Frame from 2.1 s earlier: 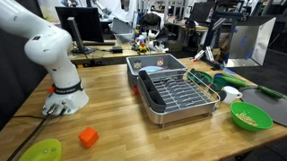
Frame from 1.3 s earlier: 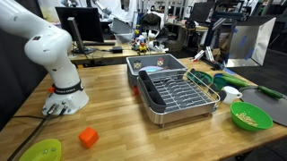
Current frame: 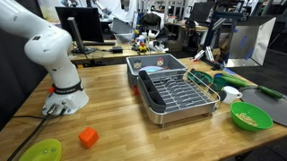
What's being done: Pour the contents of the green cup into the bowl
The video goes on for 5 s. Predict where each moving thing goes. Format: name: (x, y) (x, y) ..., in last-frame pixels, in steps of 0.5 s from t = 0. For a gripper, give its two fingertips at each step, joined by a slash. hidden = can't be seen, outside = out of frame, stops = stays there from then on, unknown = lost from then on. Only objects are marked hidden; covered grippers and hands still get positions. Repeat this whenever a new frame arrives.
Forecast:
gripper: outside outside outside outside/(282, 55) (277, 58)/(263, 57) (275, 59)/(261, 57) (274, 59)/(261, 57) (278, 59)/(263, 57) (256, 60)/(242, 58) (251, 59)/(235, 56) (250, 59)/(235, 56)

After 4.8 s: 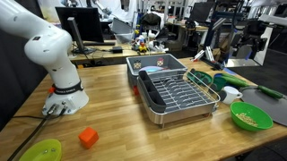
gripper: (250, 59)/(235, 57) (247, 59)/(232, 56) (234, 63)/(220, 56) (231, 68)/(217, 61) (231, 67)/(216, 61) (233, 74)/(219, 67) (232, 80)/(219, 72) (229, 79)/(217, 71) (230, 81)/(217, 74) (230, 84)/(217, 77) (230, 83)/(217, 76)

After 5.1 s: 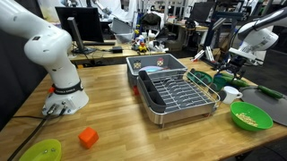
dark green cup: (219, 83) (219, 83) (219, 83) (219, 83) (219, 83) (219, 83) (219, 83) (219, 83) (219, 83) (219, 80) (223, 73)
gripper: (230, 83)/(217, 76) (231, 82)/(218, 75) (229, 83)/(217, 76) (228, 85)/(216, 78) (223, 85)/(212, 78) (225, 87)/(213, 80) (226, 87)/(213, 80) (223, 88)/(211, 82) (223, 88)/(212, 82) (223, 84)/(212, 79) (226, 77)/(216, 72)

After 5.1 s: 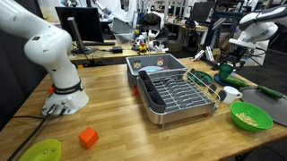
dark green cup: (225, 72) (231, 70) (236, 69) (238, 68) (239, 69) (243, 70) (248, 74) (250, 81) (251, 83) (253, 84) (260, 88)
gripper: (229, 75)/(218, 70) (237, 70)/(225, 66) (244, 71)/(231, 66) (243, 71)/(231, 67) (243, 71)/(231, 67) (248, 73)/(235, 69) (257, 77)/(242, 72) (255, 87)/(241, 82) (255, 86)/(241, 81) (256, 87)/(241, 82) (267, 92)/(250, 87)

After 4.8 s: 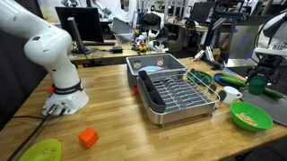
dark green cup: (257, 85) (264, 93) (267, 96) (269, 97) (271, 98) (274, 99) (272, 98) (272, 98) (271, 99) stops
gripper: (263, 90)/(248, 85) (272, 98)/(254, 91) (276, 101)/(256, 94) (276, 102)/(257, 95) (282, 105)/(260, 98) (282, 106)/(260, 101) (283, 105)/(261, 101) (284, 107)/(262, 103) (283, 108)/(261, 105) (283, 108)/(263, 106) (280, 109)/(261, 107)

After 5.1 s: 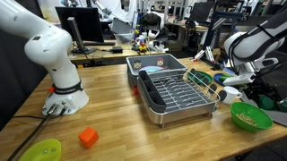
dark green cup: (270, 101) (268, 99) (268, 99) (269, 99) (272, 100) (275, 101) (276, 100) (278, 99) (278, 94) (276, 91) (275, 89)
gripper: (280, 109)/(262, 108) (278, 107)/(261, 105) (277, 106)/(261, 105) (277, 106)/(261, 105) (277, 108)/(262, 105) (279, 111)/(266, 106) (281, 109)/(269, 104) (282, 109)/(271, 103) outside/(277, 101) outside/(278, 97) outside/(277, 93)

